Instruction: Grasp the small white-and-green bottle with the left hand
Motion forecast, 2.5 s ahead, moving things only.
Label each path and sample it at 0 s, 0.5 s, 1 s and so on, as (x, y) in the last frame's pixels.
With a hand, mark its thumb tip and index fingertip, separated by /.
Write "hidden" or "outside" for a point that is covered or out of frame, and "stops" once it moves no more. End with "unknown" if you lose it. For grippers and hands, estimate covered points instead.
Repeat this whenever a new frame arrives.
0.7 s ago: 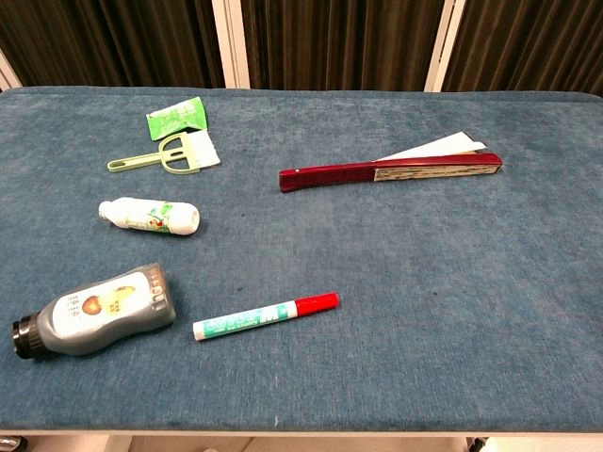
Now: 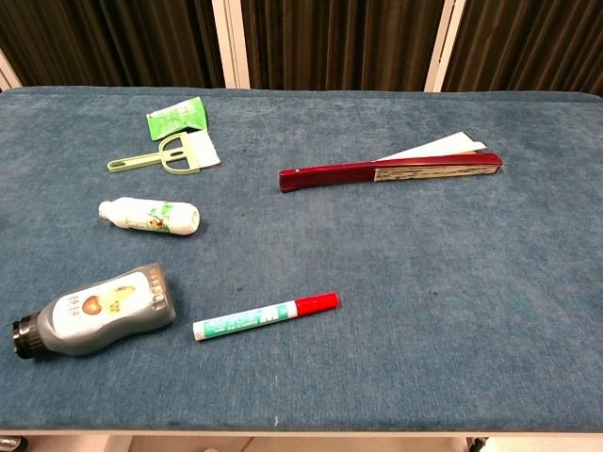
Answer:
small white-and-green bottle: (150, 216) (150, 216) (150, 216) (149, 215) (146, 198) (142, 175)
left robot hand: outside (25, 221)/(67, 153) (131, 235)/(169, 173) (154, 234)/(180, 196) (152, 208)/(166, 184) (148, 186)/(160, 160)

